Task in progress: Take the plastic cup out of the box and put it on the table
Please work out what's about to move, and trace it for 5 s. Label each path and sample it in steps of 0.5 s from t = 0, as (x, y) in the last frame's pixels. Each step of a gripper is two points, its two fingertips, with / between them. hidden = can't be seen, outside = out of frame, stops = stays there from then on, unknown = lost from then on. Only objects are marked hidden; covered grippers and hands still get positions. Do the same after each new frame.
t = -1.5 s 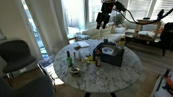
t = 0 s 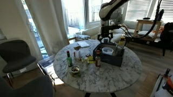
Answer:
translucent plastic cup: (107, 54) (107, 54) (107, 54) (107, 54) (107, 54) (109, 53) (116, 40) (113, 38) (107, 47) (104, 50) (95, 61)
gripper: (109, 43)/(101, 44) (110, 44)/(102, 46) (109, 43)/(102, 45) (107, 47)/(99, 49) (105, 50)/(101, 51) (103, 50)/(103, 50) (112, 39)/(112, 39) (108, 33)/(108, 33) (103, 42)/(103, 42) (100, 45)/(99, 45) (89, 60)/(89, 60)

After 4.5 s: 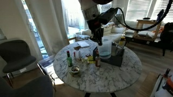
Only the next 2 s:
translucent plastic cup: (105, 49) (95, 60) (91, 65) (90, 67) (89, 67)
gripper: (101, 44)/(100, 44) (89, 59)/(89, 60) (86, 64)/(85, 65) (88, 62)/(84, 65) (87, 53)/(79, 60)

